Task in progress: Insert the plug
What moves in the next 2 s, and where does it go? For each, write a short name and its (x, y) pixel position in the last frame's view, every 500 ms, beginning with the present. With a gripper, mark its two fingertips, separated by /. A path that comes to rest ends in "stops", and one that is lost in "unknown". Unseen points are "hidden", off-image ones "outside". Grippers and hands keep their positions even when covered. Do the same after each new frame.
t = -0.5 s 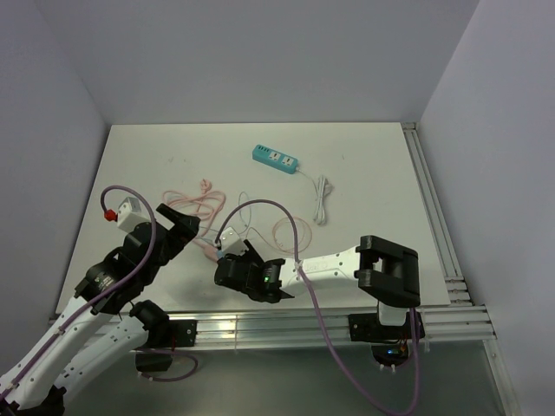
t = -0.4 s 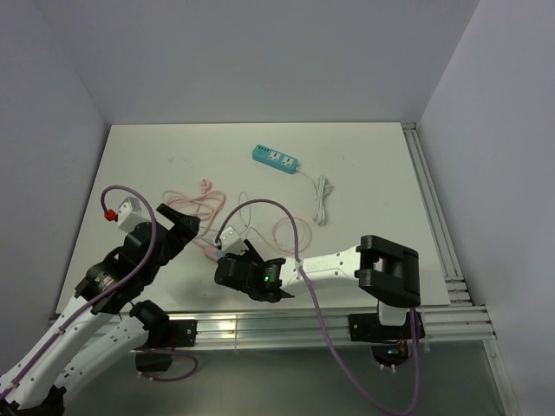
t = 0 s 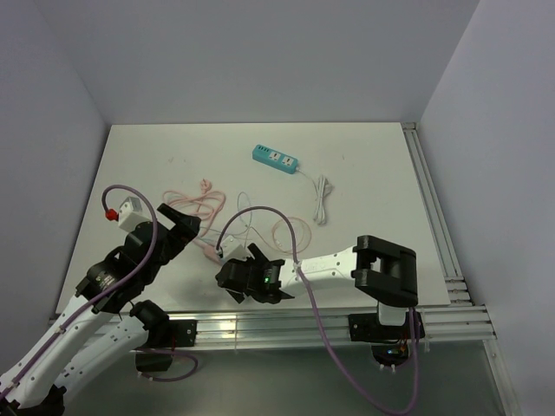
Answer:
robot's left gripper: (177, 238)/(198, 219) (179, 238)/(200, 219) (179, 238)/(200, 219) (181, 239)/(202, 220) (189, 239)/(211, 223)
robot's right gripper: (238, 286)/(258, 267) (236, 284)/(259, 262) (244, 279)/(264, 259) (246, 274)/(263, 256) (274, 253)/(301, 243)

